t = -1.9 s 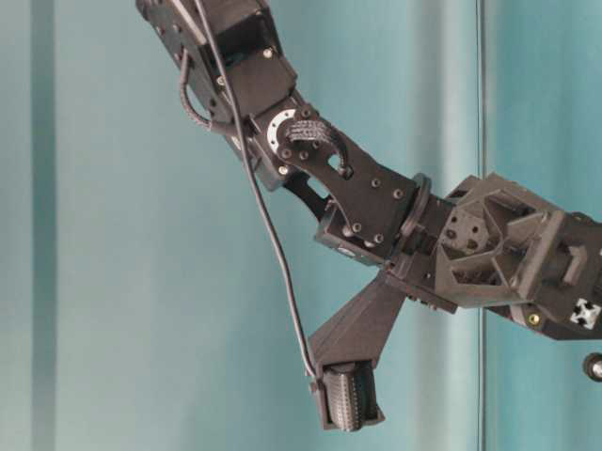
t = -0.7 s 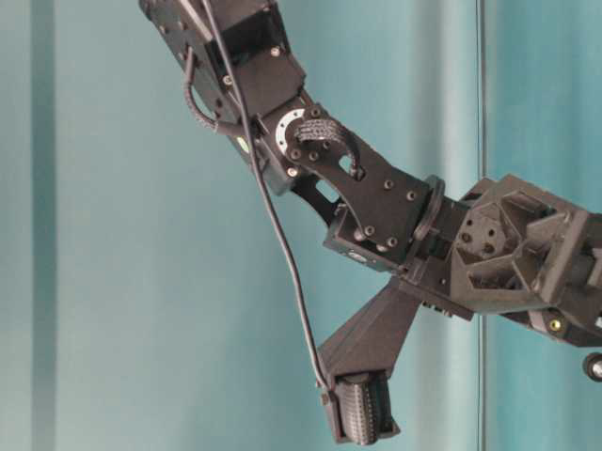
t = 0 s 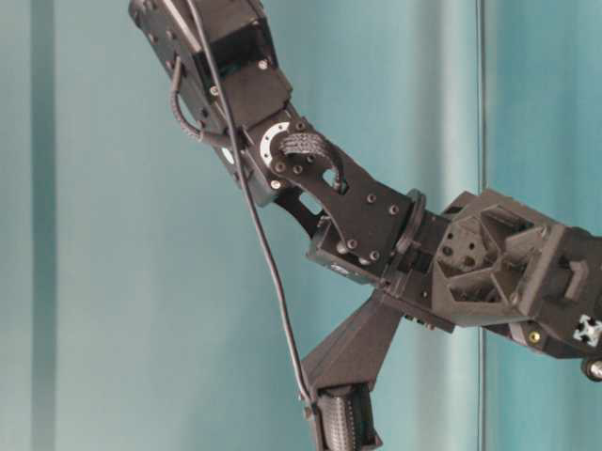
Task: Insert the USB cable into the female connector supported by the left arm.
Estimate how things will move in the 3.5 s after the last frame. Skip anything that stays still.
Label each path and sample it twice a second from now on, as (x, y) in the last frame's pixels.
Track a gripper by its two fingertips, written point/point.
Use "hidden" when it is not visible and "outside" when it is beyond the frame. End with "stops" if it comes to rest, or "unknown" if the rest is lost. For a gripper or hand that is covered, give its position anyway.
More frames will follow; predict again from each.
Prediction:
black female USB connector with silver screw: (595, 367) (595, 365) hidden hidden hidden hidden (595, 288) (595, 288)
black robot gripper: outside outside outside outside outside outside (582, 250)/(576, 258) (495, 144)/(488, 154)

